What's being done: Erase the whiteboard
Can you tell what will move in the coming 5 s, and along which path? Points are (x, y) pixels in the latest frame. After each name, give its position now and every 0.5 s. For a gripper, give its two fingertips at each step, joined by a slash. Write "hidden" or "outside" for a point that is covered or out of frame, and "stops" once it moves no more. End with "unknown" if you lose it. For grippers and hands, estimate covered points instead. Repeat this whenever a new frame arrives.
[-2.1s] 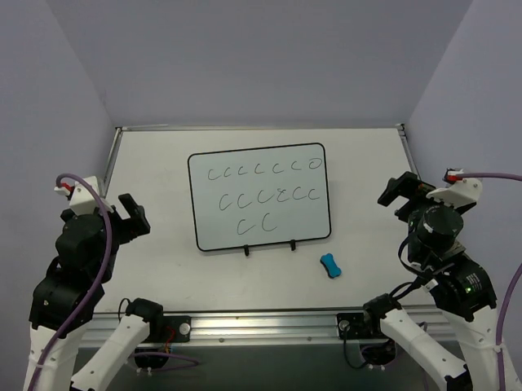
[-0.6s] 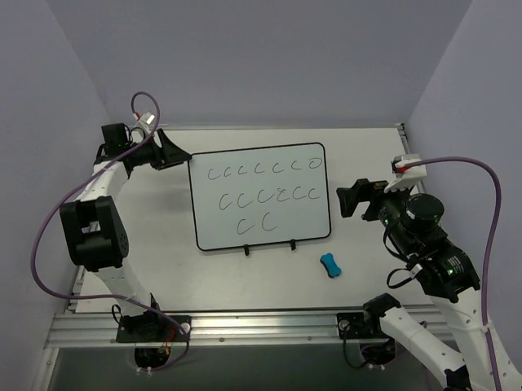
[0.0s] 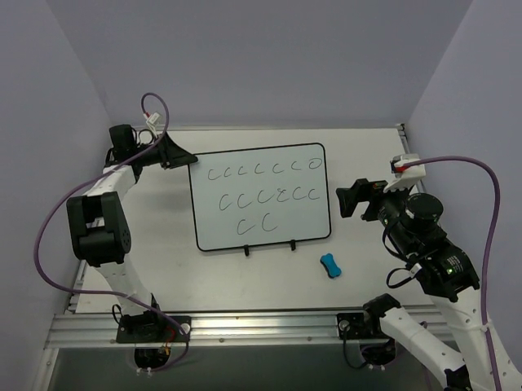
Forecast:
black-framed whiteboard: (260, 196) (260, 196) (262, 197) (263, 198) (269, 197) (275, 196) stops
robot's left gripper: (195, 159)/(198, 157) (200, 167)/(200, 167) (200, 170)/(201, 170) (200, 174)/(201, 174) (206, 173)/(207, 173) (212, 174)/(214, 175) (211, 176)/(213, 176) (211, 174)/(214, 175) stops
robot's right gripper: (337, 190)/(369, 186) (338, 191)/(369, 187) (342, 194)/(375, 191) (328, 215)/(359, 218) (315, 265)/(339, 264) (317, 264)/(339, 264) (314, 268)/(335, 267) (314, 260)/(334, 261) (319, 266)/(339, 267) (317, 262)/(334, 263) (315, 259)/(332, 260)

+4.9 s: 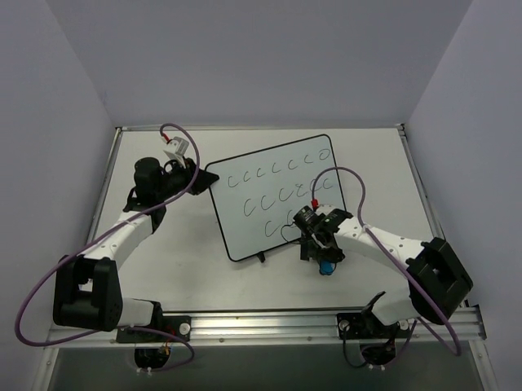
blue bone-shaped eraser: (327, 263) (326, 263) (326, 264) (326, 263) (325, 262) (325, 263) (324, 262) (323, 262) (319, 250) (311, 225) (289, 210)
robot's right gripper: (311, 260)/(328, 261) (317, 258)/(333, 260) (322, 267)/(333, 269) (319, 263)/(331, 266) (315, 257)/(328, 259) (316, 261)/(330, 264) (318, 261)/(327, 263) (318, 261)/(327, 263) (319, 262)/(323, 262) (311, 230)/(315, 231) (286, 212)/(290, 212)

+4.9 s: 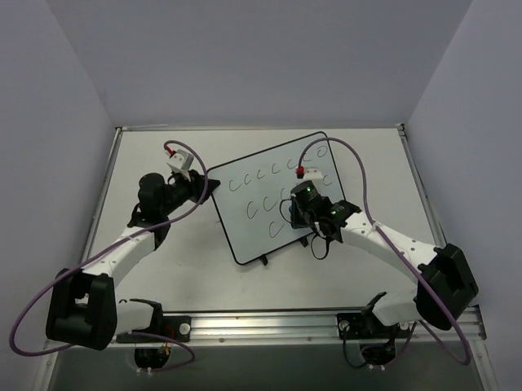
blue bone-shaped eraser: (297, 214) (267, 198) (236, 195) (243, 183) (244, 178) (233, 191) (277, 166) (313, 157) (319, 155) (303, 157) (317, 152)
robot's right gripper: (294, 217)/(298, 217) (265, 200)/(269, 198) (236, 198)/(239, 196) (231, 194)/(234, 192) (248, 177)/(251, 175) (225, 198)/(229, 196) (271, 164)/(275, 164) (310, 156)/(313, 156) (316, 154)/(319, 155) (298, 157)/(301, 157) (318, 151)/(322, 151)

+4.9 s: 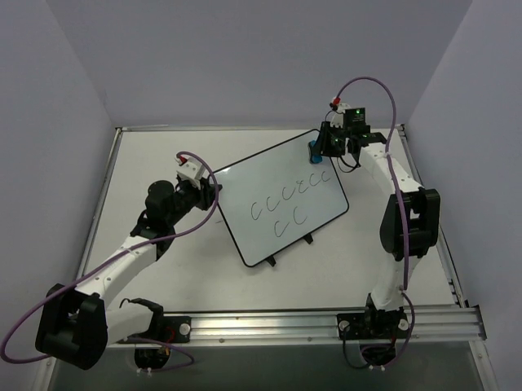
blue bone-shaped eraser: (315, 152) (325, 152) (315, 156) (329, 166) (299, 184) (302, 190) (321, 185) (319, 178) (328, 179) (331, 177) (320, 178)
robot's right gripper: (312, 151)/(315, 151) (322, 151)/(325, 152) (308, 157)/(311, 157) (326, 164)/(330, 164) (299, 183)/(302, 182) (287, 192)/(290, 192) (321, 182)/(324, 183) (322, 175)/(325, 176) (318, 177)/(321, 177) (331, 176)/(334, 177) (318, 178)/(321, 179)

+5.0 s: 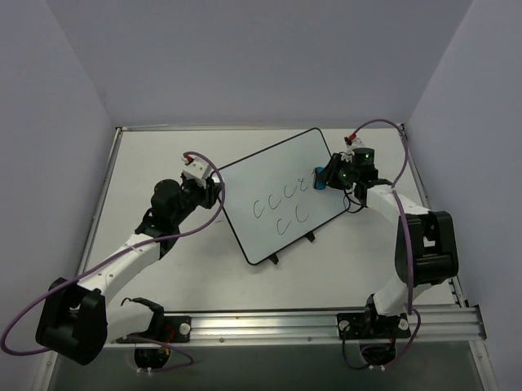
blue bone-shaped eraser: (320, 178) (329, 180) (319, 175) (296, 185) (266, 209) (270, 211) (263, 217) (255, 205) (297, 187) (301, 198) (275, 230)
robot's left gripper: (213, 179)/(223, 184) (214, 179)/(223, 184) (214, 179)/(223, 184) (214, 179)/(223, 184) (214, 179)/(223, 184) (215, 178)/(224, 183) (214, 179)/(224, 184) (214, 179)/(223, 184) (212, 180)/(221, 186) (211, 180)/(218, 185) (219, 195)/(219, 195)
robot's right gripper: (317, 178)/(320, 179) (327, 180)/(330, 181) (319, 173)/(322, 174) (293, 179)/(296, 180) (253, 219)/(256, 218) (282, 205)/(286, 205) (249, 216)/(253, 215) (250, 207)/(254, 206) (306, 181)/(309, 182) (312, 185)/(315, 186) (273, 232)/(276, 232)

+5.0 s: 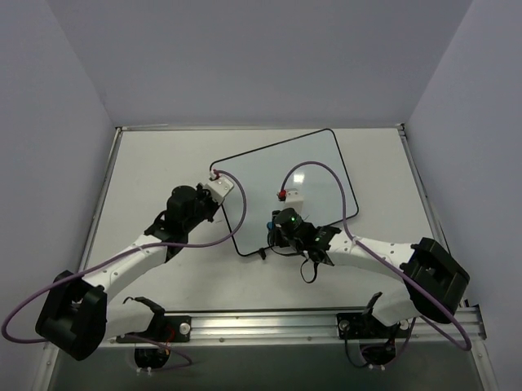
blue bone-shaped eraser: (273, 232) (276, 231) (277, 231) (277, 231) (277, 231) (277, 231) (277, 231) (284, 226) (308, 208) (296, 209) (299, 206)
robot's left gripper: (220, 196)/(220, 196) (218, 198)/(221, 201) (207, 193)/(224, 206) (186, 173)/(210, 182) (200, 168)/(215, 173) (216, 166)/(224, 168) (226, 167)/(226, 167) stops
robot's right gripper: (273, 233)/(277, 232) (276, 232)/(280, 232) (276, 232)/(280, 232) (276, 232)/(280, 232) (276, 232)/(280, 232) (276, 232)/(280, 232) (276, 232)/(280, 231) (282, 226)/(286, 226) (309, 206)/(313, 207) (284, 218)/(288, 218) (299, 205)/(303, 205)

